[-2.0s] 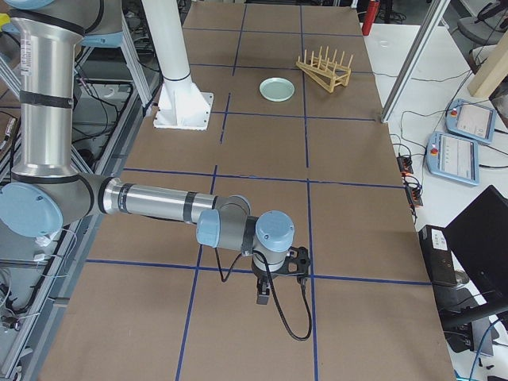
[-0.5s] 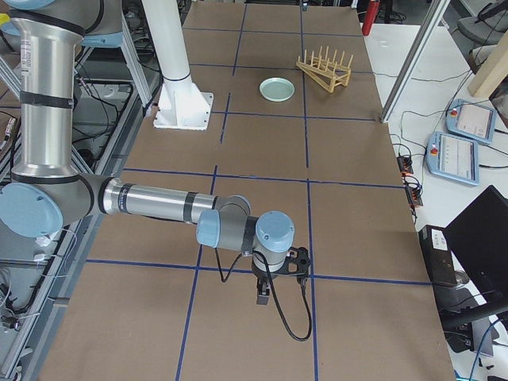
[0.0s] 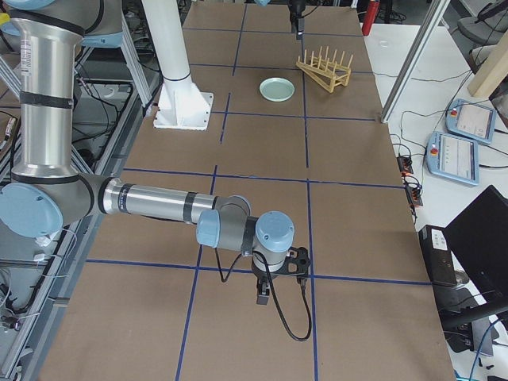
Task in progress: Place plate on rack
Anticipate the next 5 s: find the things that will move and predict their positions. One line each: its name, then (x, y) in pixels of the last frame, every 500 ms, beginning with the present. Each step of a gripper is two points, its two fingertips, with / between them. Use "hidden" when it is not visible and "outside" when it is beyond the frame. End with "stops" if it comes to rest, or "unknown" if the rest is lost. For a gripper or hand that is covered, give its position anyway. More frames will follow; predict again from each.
pale green plate: (277, 90) (277, 90) (277, 90) (277, 90) (277, 90) (277, 90) (277, 88) (278, 84) (280, 76) (291, 45) (299, 16)
robot's left gripper: (292, 36)/(297, 43) (286, 49)/(289, 57) (279, 71)/(282, 82) (277, 88)/(280, 99) (276, 93)/(278, 104) (274, 97)/(276, 106) (274, 100)/(275, 105) (275, 102)/(275, 103) (280, 85)/(280, 85) (292, 53)/(292, 53) (301, 21)/(301, 21)

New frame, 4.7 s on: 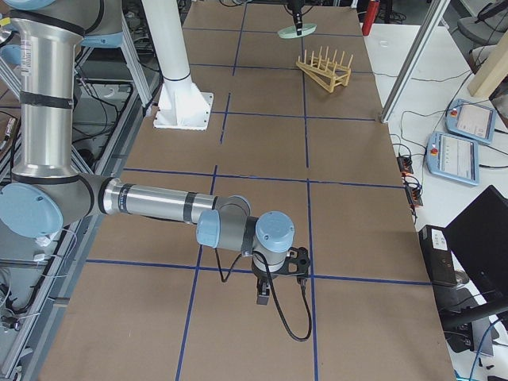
pale green plate: (297, 31) (301, 2) (311, 2) (321, 4) (331, 5) (335, 17) (338, 25) (342, 32) (346, 39) (346, 45) (345, 48)
robot's left gripper: (298, 37)/(298, 37) (304, 6)/(304, 7) outside outside outside (336, 6)/(336, 6) (338, 18)/(338, 18) (346, 23)/(346, 23) (349, 29)/(349, 29) (346, 36)/(346, 36) (345, 39)/(345, 38)

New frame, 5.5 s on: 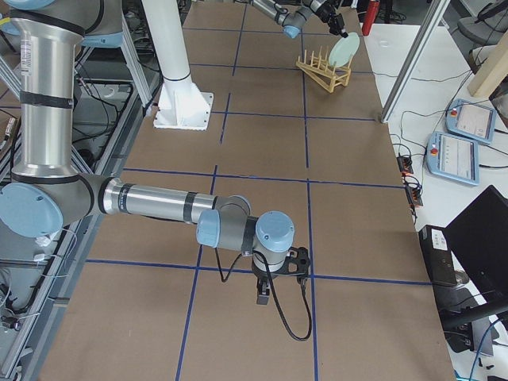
robot's left gripper: (345, 42)/(345, 42) (343, 45)/(343, 45) (339, 48)/(344, 41) (336, 45)/(339, 39) (327, 28)/(327, 28) (326, 1)/(323, 6) outside outside/(293, 4) (279, 1)/(278, 8) outside/(278, 2) outside

